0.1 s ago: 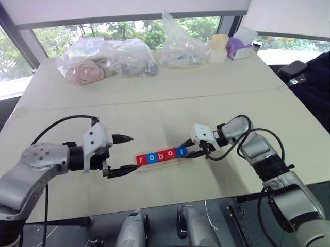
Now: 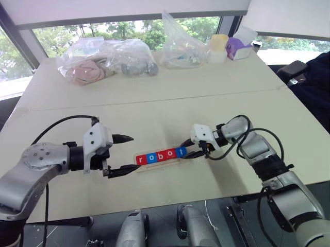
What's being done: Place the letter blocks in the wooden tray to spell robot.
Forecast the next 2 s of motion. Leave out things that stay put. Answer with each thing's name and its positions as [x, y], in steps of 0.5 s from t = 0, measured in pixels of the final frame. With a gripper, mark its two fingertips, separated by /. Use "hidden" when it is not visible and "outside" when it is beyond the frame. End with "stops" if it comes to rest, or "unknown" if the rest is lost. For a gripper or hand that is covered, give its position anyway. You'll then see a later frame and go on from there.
right gripper: [180, 146]/[181, 157] [181, 130]/[179, 147] [182, 120]/[178, 142] [191, 117]/[184, 138] [196, 115]/[188, 135]

